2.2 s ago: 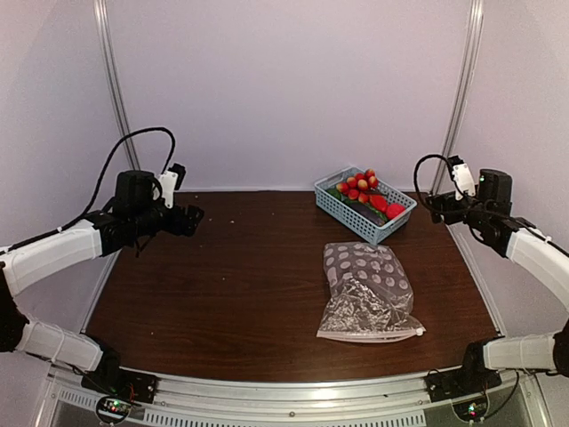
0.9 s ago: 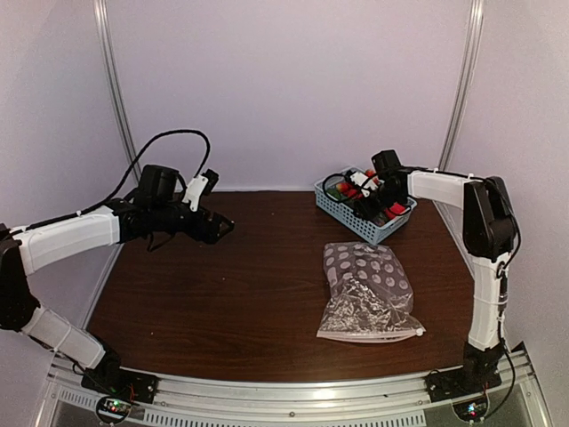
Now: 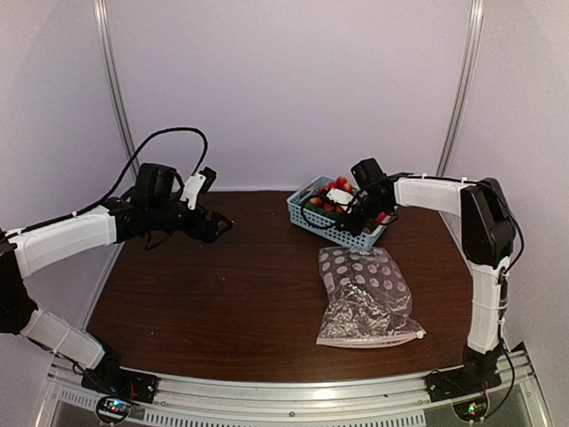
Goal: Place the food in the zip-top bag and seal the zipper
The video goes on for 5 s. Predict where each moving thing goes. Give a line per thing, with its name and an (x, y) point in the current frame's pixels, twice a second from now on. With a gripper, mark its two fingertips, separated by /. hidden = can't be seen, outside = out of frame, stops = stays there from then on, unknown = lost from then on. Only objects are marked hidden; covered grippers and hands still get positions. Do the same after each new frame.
light blue plastic basket: (339, 213) (271, 244) (221, 272) (205, 281) stops
clear polka-dot zip-top bag: (366, 299) (353, 320) (348, 329) (348, 329) (348, 329) (348, 329) (347, 328) (347, 306) (348, 256) (346, 203) (346, 204)
round red fruit: (377, 217) (308, 233) (259, 254) (246, 268) stops
purple eggplant: (347, 226) (289, 256) (241, 286) (224, 298) stops
bunch of red-yellow lychees: (333, 193) (253, 226) (198, 253) (186, 260) stops
red pepper: (355, 209) (284, 233) (232, 258) (220, 268) stops
dark green cucumber: (343, 218) (282, 247) (231, 276) (217, 285) stops
green avocado: (310, 208) (238, 251) (185, 285) (170, 292) (172, 297) stops
robot's left gripper: (208, 213)/(232, 226) (186, 204)/(213, 214) (161, 220)/(194, 226) (159, 222)/(192, 227) (202, 185)/(226, 193) (234, 246)/(255, 265) (233, 232)/(260, 246) (241, 225)/(269, 240) (243, 204)/(273, 211) (294, 221)/(321, 221) (325, 208)/(340, 205)
robot's right gripper: (339, 228)/(339, 228) (284, 255)/(284, 254) (229, 293)/(229, 292) (214, 312)/(216, 297) (341, 222)/(346, 205) (398, 313)/(395, 284) (391, 341)/(384, 315) (365, 320)/(365, 320) (372, 240)/(372, 240) (369, 205)/(369, 205) (366, 206)/(366, 206)

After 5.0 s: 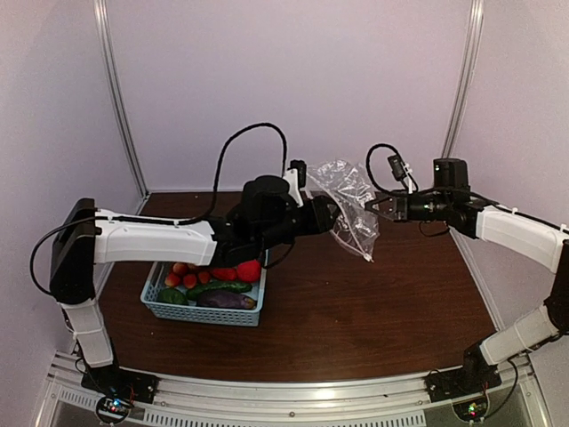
clear polka-dot zip-top bag: (347, 205) (339, 201) (330, 210) (331, 202) (333, 213) (335, 216) (339, 209) (351, 201) (375, 188) (389, 196) (374, 221)
robot's left gripper: (323, 209)/(340, 205) (319, 213)/(319, 213) (327, 201)/(327, 201) (335, 191)/(335, 191) (335, 202)/(335, 202) (333, 208)/(333, 208) (320, 218)/(320, 218) (322, 218)/(341, 213) (283, 212)/(311, 213) (218, 240)/(251, 245) (199, 241)/(228, 249)
robot's right gripper: (366, 206)/(366, 206) (379, 195)/(383, 198) (354, 211)/(365, 204) (350, 198)/(356, 195) (348, 194)/(350, 192) (345, 189)/(348, 188) (367, 172)/(367, 172) (372, 177)/(372, 176) (423, 141)/(424, 141) (379, 211)/(379, 211) (372, 215)/(372, 215)

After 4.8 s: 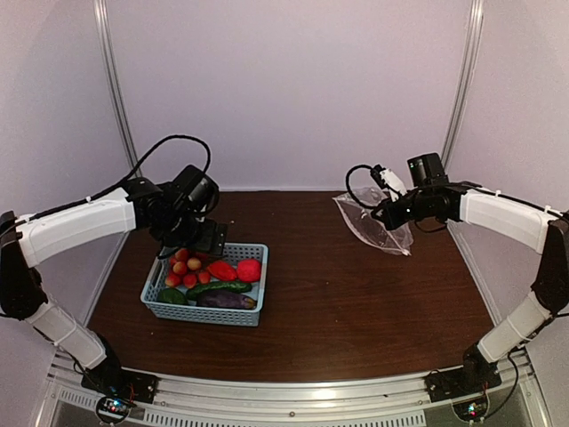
clear polka-dot zip-top bag: (374, 221) (374, 221) (374, 223) (374, 223) (372, 220) (367, 214) (366, 218) (365, 218) (363, 219) (362, 214) (359, 215)
round red fruit: (249, 270) (249, 270) (249, 270) (251, 266) (275, 240) (324, 210) (362, 202) (360, 206) (356, 210) (356, 211) (362, 219)
robot's left gripper: (189, 240)/(223, 246) (223, 255)/(248, 261) (234, 265)/(259, 271) (243, 267)/(263, 272) (233, 221)/(254, 224) (308, 207)/(325, 211) (352, 203)/(368, 206) (348, 209)/(365, 211) (340, 216)/(358, 215) (349, 210)/(366, 207) (346, 194)/(374, 189)
robot's right gripper: (373, 215)/(373, 215) (372, 217)/(372, 217) (372, 218)/(373, 218) (373, 220)/(373, 220) (373, 219)/(373, 219) (367, 202)/(368, 202) (360, 204)/(360, 204) (366, 195)/(366, 195) (362, 197)/(363, 197) (360, 196)/(361, 196) (367, 188)/(367, 188)

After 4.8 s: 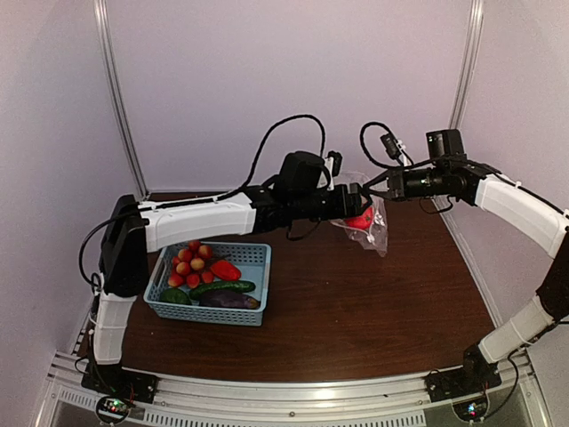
clear polka-dot zip-top bag: (362, 213) (356, 216) (359, 212) (364, 201) (376, 184) (386, 189) (374, 216) (370, 217) (370, 218) stops
round red fruit: (358, 216) (367, 224) (371, 230) (367, 229) (364, 218) (386, 221) (399, 235) (396, 235) (393, 235) stops
robot's left gripper: (348, 205)/(372, 201) (347, 170)/(371, 165) (326, 207)/(349, 200) (347, 191)/(347, 191) (367, 190)/(367, 190) (337, 201)/(358, 199) (264, 221)/(293, 226) (218, 240)/(255, 247) (184, 246)/(223, 253) (197, 278)/(225, 288) (202, 290)/(227, 303)
robot's right gripper: (364, 189)/(364, 189) (367, 191)/(367, 191) (368, 190)/(368, 190) (394, 155)/(394, 155) (399, 165)/(399, 165) (417, 135)/(418, 135) (372, 194)/(372, 194) (367, 202)/(367, 202) (371, 200)/(372, 200) (371, 202)/(371, 202) (369, 210)/(369, 210)

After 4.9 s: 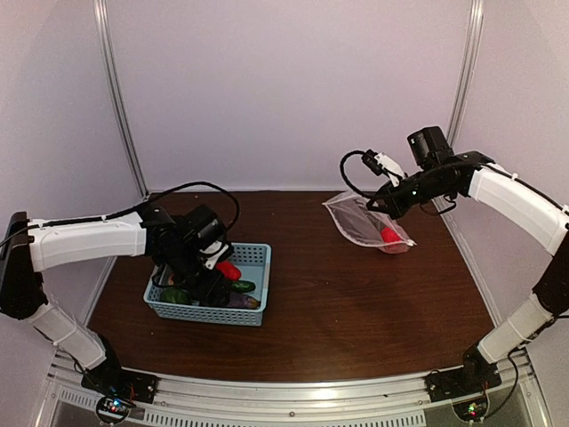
clear polka-dot zip-top bag: (369, 222) (370, 222) (371, 224) (370, 226) (369, 222) (368, 215) (358, 209) (351, 211) stops
round red fruit: (390, 236) (391, 235) (391, 235) (389, 236) (389, 235) (388, 234) (375, 232) (360, 233) (358, 240) (360, 249) (368, 248)
purple eggplant: (229, 300) (231, 301) (235, 303) (240, 300) (250, 278) (277, 234) (318, 224) (334, 214) (339, 212) (347, 215) (350, 221)
green avocado: (175, 297) (175, 299) (177, 304) (182, 310) stops
robot's left gripper: (202, 291)/(227, 303) (211, 289)/(231, 303) (217, 295)/(235, 311) (230, 297)/(242, 312) (225, 255)/(241, 270) (261, 229)/(277, 235) (314, 230)/(332, 226) (319, 220)/(332, 204) (322, 219)/(331, 198) (330, 203)/(346, 173) (304, 188)/(325, 177)
robot's right gripper: (369, 207)/(369, 207) (372, 213)/(372, 212) (368, 212)/(369, 212) (370, 216)/(370, 216) (372, 211)/(372, 211) (370, 196)/(371, 195) (361, 186)/(362, 186) (353, 191)/(354, 191) (348, 194)/(348, 194) (351, 182)/(351, 182) (356, 185)/(356, 185)

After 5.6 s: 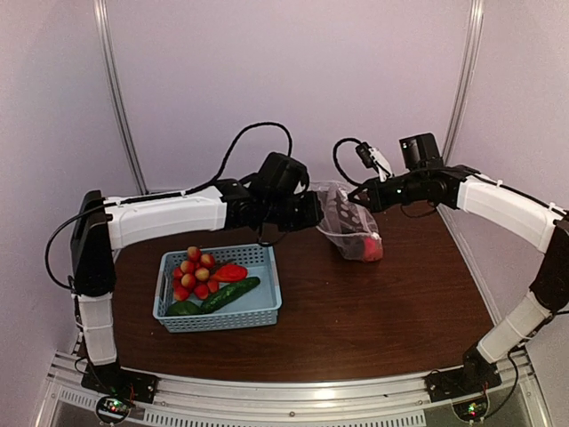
clear polka-dot zip-top bag: (348, 220) (354, 197) (378, 185) (389, 207) (381, 228) stops
round red fruit: (371, 248) (357, 229) (372, 220) (413, 221) (417, 236) stops
purple eggplant: (349, 226) (339, 217) (352, 214) (389, 220) (393, 234) stops
bunch of red-yellow lychees: (195, 274) (195, 274) (195, 274) (195, 274) (195, 274) (195, 274) (195, 274) (195, 274) (195, 275) (200, 273) (206, 263)
robot's left gripper: (319, 216)/(322, 215) (330, 207)/(330, 207) (326, 193)/(352, 193) (232, 234)/(263, 239) (201, 260)/(234, 264) (197, 264)/(225, 270) (197, 260)/(216, 267) (233, 249)/(244, 258) (225, 259)/(232, 266) (223, 262)/(224, 262) (226, 209)/(227, 210)
robot's right gripper: (350, 198)/(350, 198) (377, 163)/(377, 163) (401, 138)/(401, 138) (372, 211)/(372, 211) (370, 211)/(371, 210) (381, 207)/(382, 207) (382, 217)/(382, 216) (382, 217)/(382, 217) (382, 217)/(382, 217) (382, 217)/(382, 217) (383, 202)/(383, 202)

